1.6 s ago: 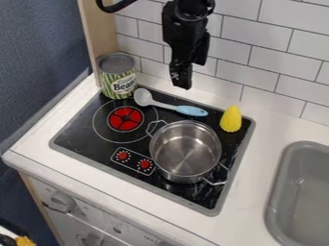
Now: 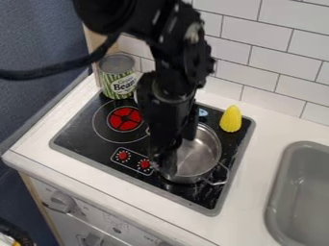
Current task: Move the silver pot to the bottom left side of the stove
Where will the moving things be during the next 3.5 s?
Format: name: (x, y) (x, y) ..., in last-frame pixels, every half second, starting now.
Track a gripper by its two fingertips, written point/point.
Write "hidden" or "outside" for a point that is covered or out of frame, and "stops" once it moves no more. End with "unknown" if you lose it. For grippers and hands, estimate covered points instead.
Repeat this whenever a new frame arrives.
silver pot: (186, 152) (186, 152) (189, 153) (194, 153) (178, 146) (135, 129) (99, 124) (84, 120)
black robot gripper: (174, 166)/(166, 174) (182, 169)/(171, 195) (186, 172)/(176, 194) (188, 177)/(181, 188) (167, 169)/(161, 177) (125, 152)/(120, 160) (95, 144)/(91, 152) (84, 139)/(80, 147)

